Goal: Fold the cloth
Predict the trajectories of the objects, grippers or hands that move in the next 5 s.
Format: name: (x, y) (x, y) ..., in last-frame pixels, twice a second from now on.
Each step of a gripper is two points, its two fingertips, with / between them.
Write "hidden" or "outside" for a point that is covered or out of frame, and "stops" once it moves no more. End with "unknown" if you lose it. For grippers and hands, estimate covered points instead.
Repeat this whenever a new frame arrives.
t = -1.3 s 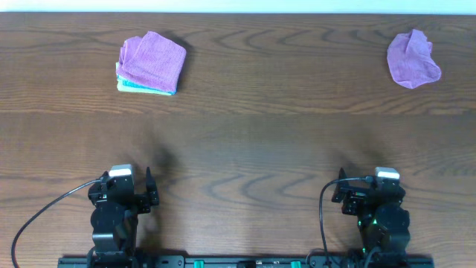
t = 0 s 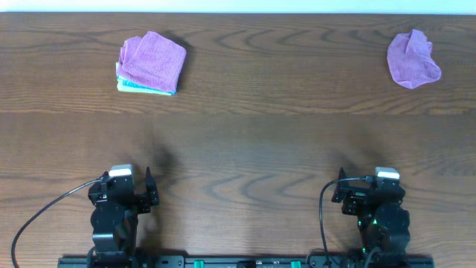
purple cloth: (413, 60) (413, 60) (413, 60) (413, 60) (413, 60) (413, 60) (413, 60) (410, 60) (377, 77) (344, 95) (333, 164)
robot's right gripper: (342, 170)/(381, 175) (353, 165)/(392, 176) (401, 71)/(445, 89) (407, 40)/(445, 55) (414, 27)/(450, 43) (403, 46)/(434, 61) (411, 54)/(420, 58) (415, 57)/(415, 57) (433, 34)/(433, 34) (382, 71)/(382, 71) (353, 162)/(353, 162)

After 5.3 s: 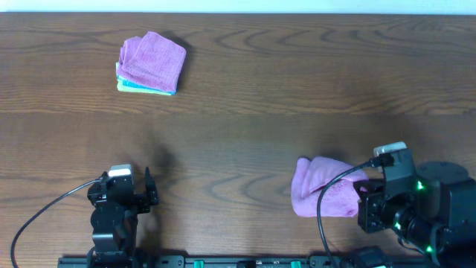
purple cloth: (329, 187) (331, 156) (333, 125) (335, 106) (335, 106) (335, 106) (334, 107) (334, 107) (323, 113) (279, 133) (277, 134)
robot's left gripper: (108, 173)/(147, 169) (108, 173)/(147, 169) (108, 173)/(147, 169) (108, 173)/(147, 169) (108, 173)/(147, 169) (108, 173)/(147, 169) (108, 173)/(147, 169) (108, 173)/(147, 169) (108, 173)/(147, 169) (108, 173)/(147, 169) (125, 176)/(161, 173)
robot's right gripper: (355, 183)/(355, 183) (363, 100)/(363, 100) (350, 77)/(392, 77) (314, 129)/(349, 121) (301, 148)/(333, 137) (298, 158)/(328, 145) (303, 154)/(327, 143) (306, 154)/(323, 146) (291, 157)/(291, 157) (223, 158)/(239, 144) (237, 142)/(258, 137)

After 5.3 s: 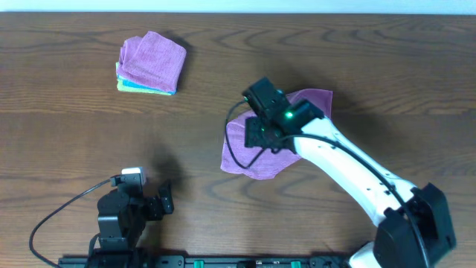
purple cloth: (277, 134) (277, 134) (277, 134) (273, 131) (273, 131) (276, 131) (285, 129) (288, 128) (287, 121) (271, 96) (268, 81)
robot's right gripper: (251, 138)/(274, 140) (252, 130)/(273, 136) (252, 130)/(270, 136) (256, 124)/(256, 124) (239, 118)/(255, 122) (237, 127)/(255, 132) (247, 129)/(269, 123) (255, 126)/(274, 115) (266, 113)/(266, 113) (249, 72)/(249, 72) (252, 45)/(252, 45)

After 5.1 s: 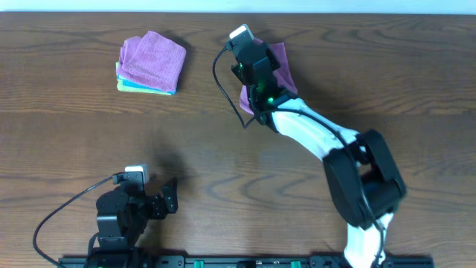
purple cloth: (268, 79) (267, 79) (266, 79) (266, 79) (266, 79) (266, 79) (266, 79) (266, 79) (281, 91) (299, 106) (303, 101)
robot's left gripper: (143, 179)/(175, 179) (143, 180)/(176, 179) (144, 179)/(176, 180) (146, 180)/(178, 180) (147, 181)/(178, 179) (147, 181)/(178, 179) (147, 181)/(177, 179) (147, 181)/(177, 179) (147, 181)/(178, 179) (149, 190)/(177, 183) (160, 190)/(178, 174)
robot's right gripper: (251, 45)/(251, 45) (262, 49)/(281, 42) (260, 81)/(297, 75) (286, 95)/(309, 116) (272, 103)/(288, 122) (273, 101)/(288, 118) (275, 102)/(287, 118) (275, 104)/(288, 119) (283, 118)/(283, 118) (332, 124)/(332, 124) (344, 101)/(344, 101)

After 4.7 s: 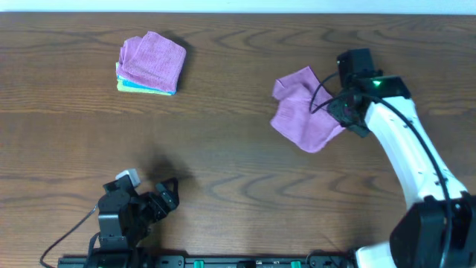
purple cloth: (306, 112) (301, 94) (302, 84) (295, 81) (255, 92) (268, 94) (264, 82) (260, 70) (257, 63) stops
robot's left gripper: (151, 193)/(175, 180) (166, 189)/(183, 175) (170, 189)/(186, 175) (169, 187)/(186, 173) (167, 186)/(184, 172) (166, 186)/(183, 172) (165, 186)/(183, 172) (165, 186)/(183, 172) (164, 186)/(182, 172) (153, 185)/(175, 164) (151, 152)/(178, 128)
robot's right gripper: (350, 119)/(350, 119) (336, 78)/(336, 78) (339, 31)/(339, 31) (293, 49)/(293, 49) (286, 51)/(286, 51) (273, 44)/(273, 44) (270, 12)/(270, 12) (251, 10)/(281, 8) (278, 41)/(311, 55) (277, 59)/(300, 75) (275, 72)/(289, 85)

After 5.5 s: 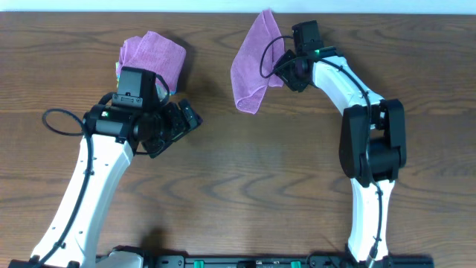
purple cloth: (257, 63) (260, 66) (266, 77) (271, 98) (271, 98) (271, 98) (271, 98) (271, 98) (271, 98) (269, 100) (266, 102)
robot's left gripper: (172, 139)/(201, 119) (178, 136)/(205, 116) (180, 133)/(207, 114) (200, 151)/(223, 132) (226, 154)/(251, 138) (233, 145)/(257, 127) (244, 146)/(259, 133) (247, 143)/(258, 136) (244, 139)/(253, 134) (242, 137)/(242, 136) (210, 123)/(210, 123)
robot's right gripper: (276, 71)/(285, 80) (281, 77)/(281, 77) (289, 95)/(289, 95) (299, 90)/(299, 90) (297, 91)/(297, 91) (297, 92)/(297, 92) (297, 92)/(297, 92) (297, 92)/(297, 92) (298, 93)/(298, 93) (298, 95)/(298, 95) (306, 100)/(306, 100)

